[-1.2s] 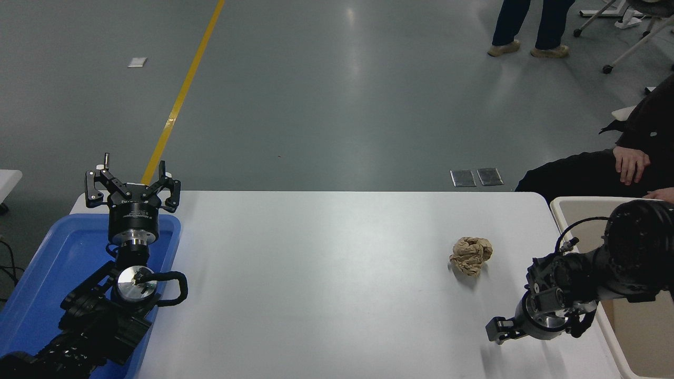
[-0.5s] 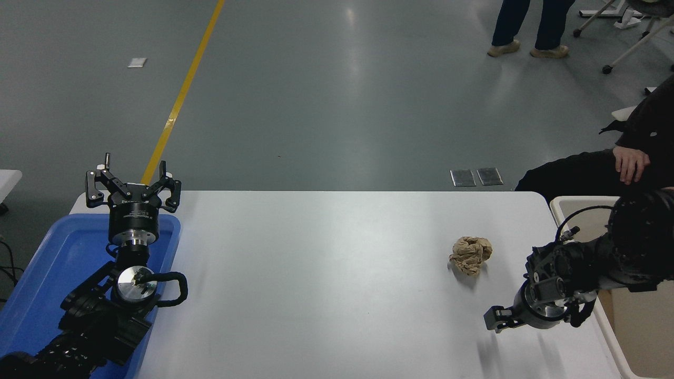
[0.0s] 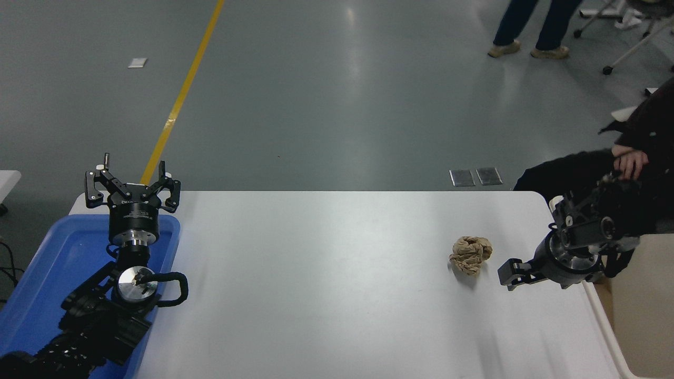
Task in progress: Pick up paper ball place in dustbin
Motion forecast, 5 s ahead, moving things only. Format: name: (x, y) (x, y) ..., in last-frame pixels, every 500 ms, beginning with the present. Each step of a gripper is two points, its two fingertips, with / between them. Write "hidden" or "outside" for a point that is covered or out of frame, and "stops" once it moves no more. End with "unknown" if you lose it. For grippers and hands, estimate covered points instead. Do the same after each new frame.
crumpled brown paper ball: (471, 255) (471, 255) (471, 255) (471, 255) (471, 255) (471, 255) (471, 255) (470, 254) (471, 246) (473, 236) (515, 198)
robot's right gripper: (513, 287)/(562, 287) (515, 220)/(570, 220) (485, 177)/(541, 171) (453, 172)/(502, 168) (459, 212)/(500, 207) (457, 238)/(496, 236) (456, 248)/(495, 248) (455, 255)/(488, 255) (459, 251)/(468, 252) (480, 231)/(480, 231) (519, 196)/(519, 196)

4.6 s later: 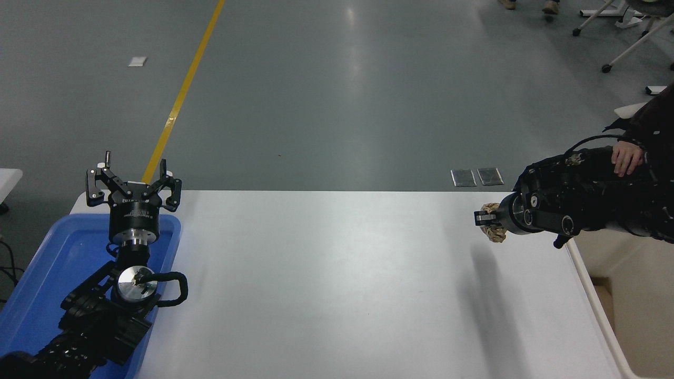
crumpled brown paper ball: (495, 222) (522, 191) (549, 165) (627, 165) hidden hidden (640, 287) (631, 289) hidden hidden hidden
robot's right gripper: (492, 224)/(492, 224) (524, 187)/(524, 187) (547, 160)/(547, 160) (618, 158)/(618, 158) outside outside (650, 285)/(650, 285) (618, 279)/(667, 302) (634, 261)/outside (594, 234)/(647, 242) (527, 239)/(581, 243)

